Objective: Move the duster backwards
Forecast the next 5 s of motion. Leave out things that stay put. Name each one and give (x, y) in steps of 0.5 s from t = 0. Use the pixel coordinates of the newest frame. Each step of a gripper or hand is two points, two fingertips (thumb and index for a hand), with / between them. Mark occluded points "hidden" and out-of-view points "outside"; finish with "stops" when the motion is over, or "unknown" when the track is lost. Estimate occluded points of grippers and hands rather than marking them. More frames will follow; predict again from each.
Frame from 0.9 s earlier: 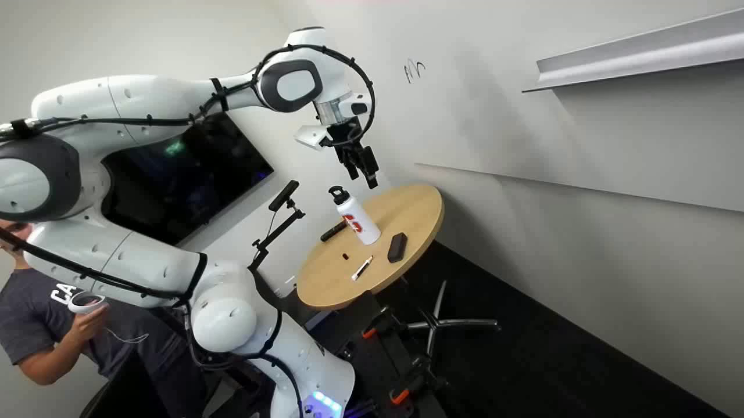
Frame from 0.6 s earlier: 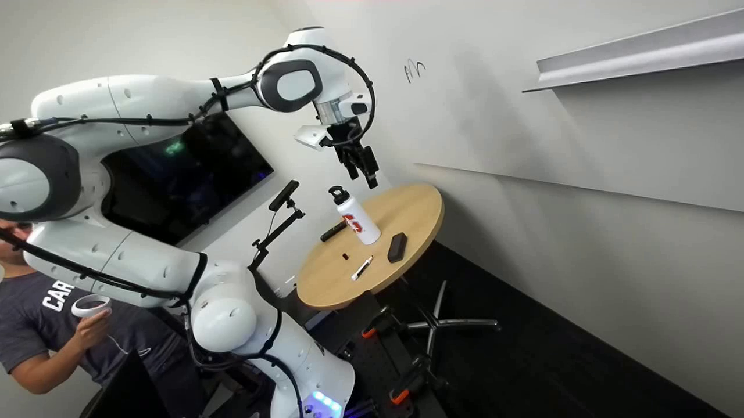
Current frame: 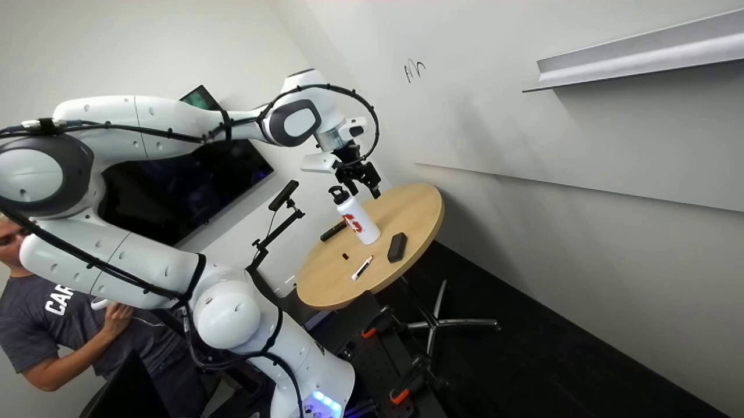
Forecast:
black duster: (396, 247) (396, 247) (396, 247) (396, 247) (396, 247) (396, 247) (396, 244) (394, 237) (391, 219) (395, 207) (401, 215)
human hand holding controller: (113, 302)/(129, 301) (44, 327)/(60, 327) (64, 323)/(79, 320) (96, 324)/(109, 323) (111, 326)/(123, 325) (113, 329)/(125, 327) (118, 323)/(129, 321) (129, 304)/(142, 301) (150, 288)/(161, 286) (155, 287)/(165, 284) (125, 296)/(141, 297)
gripper: (378, 197)/(357, 195) (375, 210)/(355, 210) (376, 209)/(355, 214) (380, 221)/(360, 231) (399, 222)/(380, 234) (405, 233)/(386, 243) (405, 240)/(391, 246) (403, 237)/(392, 242) (395, 212)/(386, 220) (397, 199)/(388, 208) (401, 195)/(387, 211)

